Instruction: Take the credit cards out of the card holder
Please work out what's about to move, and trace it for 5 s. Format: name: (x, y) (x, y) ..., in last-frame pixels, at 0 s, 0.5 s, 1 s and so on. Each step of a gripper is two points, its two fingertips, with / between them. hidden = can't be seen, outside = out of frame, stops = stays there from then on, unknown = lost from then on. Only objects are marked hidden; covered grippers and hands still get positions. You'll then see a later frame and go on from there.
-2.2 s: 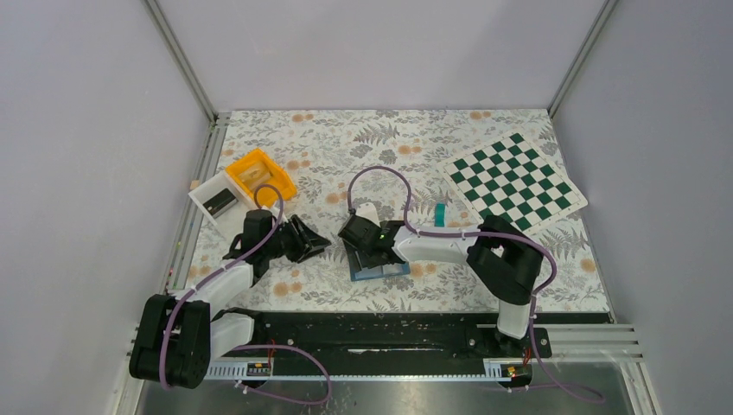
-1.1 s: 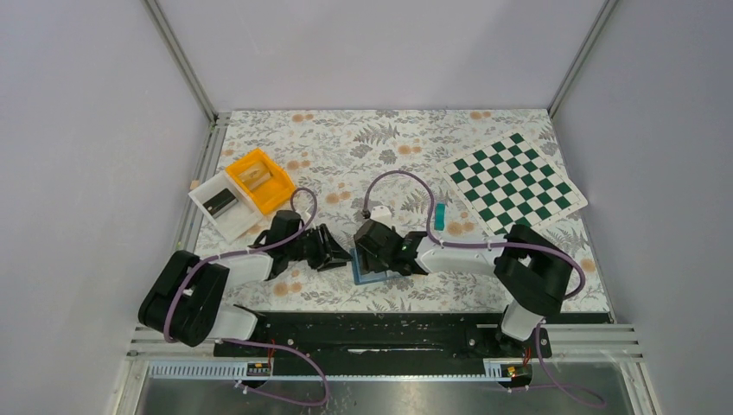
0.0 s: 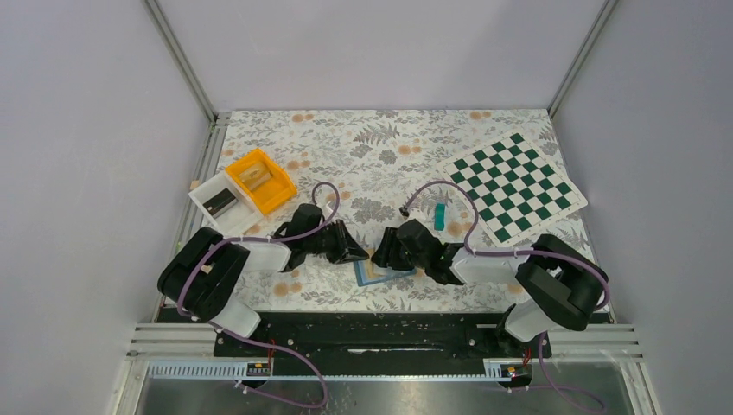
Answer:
orange credit card: (373, 266) (374, 266) (374, 266) (374, 265) (374, 264) (374, 263) (376, 263) (377, 261) (379, 260) (388, 258) (393, 251)
robot's left gripper: (369, 257)/(369, 256) (381, 257)/(381, 257) (397, 255)/(397, 254) (382, 243)/(383, 243) (371, 259)/(371, 259) stops
robot's right gripper: (372, 258)/(386, 259) (372, 252)/(389, 253) (379, 249)/(389, 249) (378, 264)/(388, 263) (379, 261)/(388, 261) (378, 261)/(385, 262) (378, 262)/(382, 263) (382, 262)/(384, 262) (385, 261)/(385, 261) (394, 257)/(394, 257) (401, 248)/(401, 248)

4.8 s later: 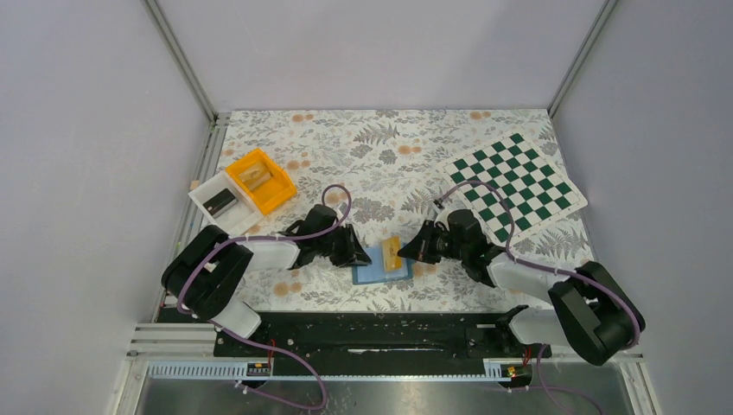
orange credit card: (392, 255) (397, 244) (397, 239) (393, 242) (389, 250) (386, 265) (389, 267) (386, 265) (383, 240) (383, 225) (385, 221)
robot's left gripper: (368, 263)/(371, 262) (373, 253)/(381, 249) (394, 252)/(398, 250) (398, 252)/(398, 252) (385, 267)/(385, 267) (381, 278)/(381, 278) (382, 279)/(382, 279) (376, 274)/(379, 273) (369, 246)/(372, 243) (371, 233)/(372, 231) (373, 233)/(373, 232)
robot's right gripper: (399, 253)/(399, 253) (405, 243)/(405, 243) (406, 239)/(406, 239) (406, 242)/(409, 243) (402, 233)/(408, 231) (386, 246)/(389, 243) (386, 250)/(386, 249) (383, 248)/(383, 248) (383, 214)/(383, 214) (390, 210)/(390, 210) (397, 207)/(397, 207)

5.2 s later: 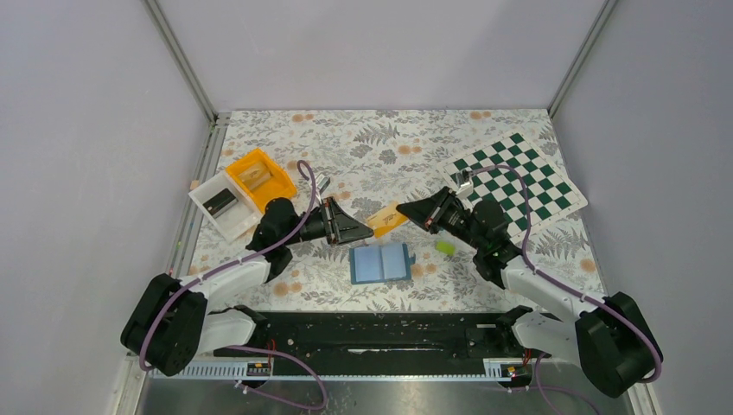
orange credit card: (386, 219) (386, 219) (387, 219) (384, 214) (324, 177) (263, 176) (253, 173) stops
robot's left gripper: (373, 233)/(374, 232) (373, 233)/(374, 231) (374, 231)/(374, 231) (372, 223)/(372, 223) (317, 188)/(317, 188) (254, 179)/(254, 179) (242, 174)/(242, 174) (244, 178)/(244, 178) (243, 174)/(243, 174) (242, 172)/(243, 170) (237, 168)/(242, 160)
robot's right gripper: (398, 206)/(398, 207) (399, 206)/(399, 206) (399, 209)/(399, 209) (398, 209)/(401, 215) (402, 216)/(413, 224) (405, 233)/(421, 235) (402, 240)/(417, 240) stops

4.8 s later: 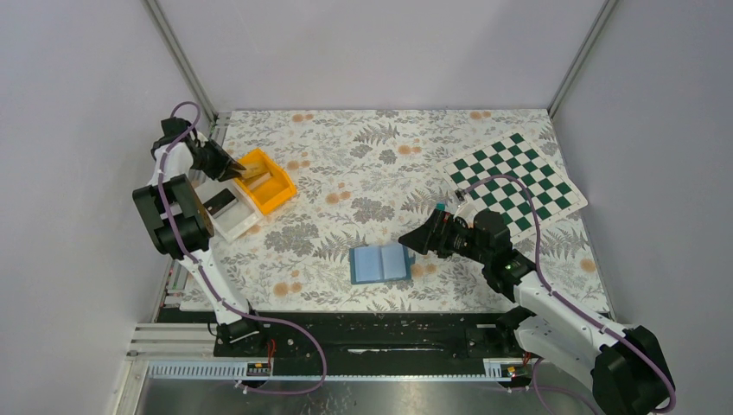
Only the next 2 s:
robot's left gripper: (241, 172)/(244, 168) (233, 163)/(243, 150) (274, 156)/(295, 141) (311, 206)/(334, 209) (308, 211)/(331, 216)
robot's right gripper: (399, 239)/(416, 240) (399, 238)/(416, 239) (407, 215)/(432, 214) (423, 209)/(449, 207) (432, 213)/(459, 210)

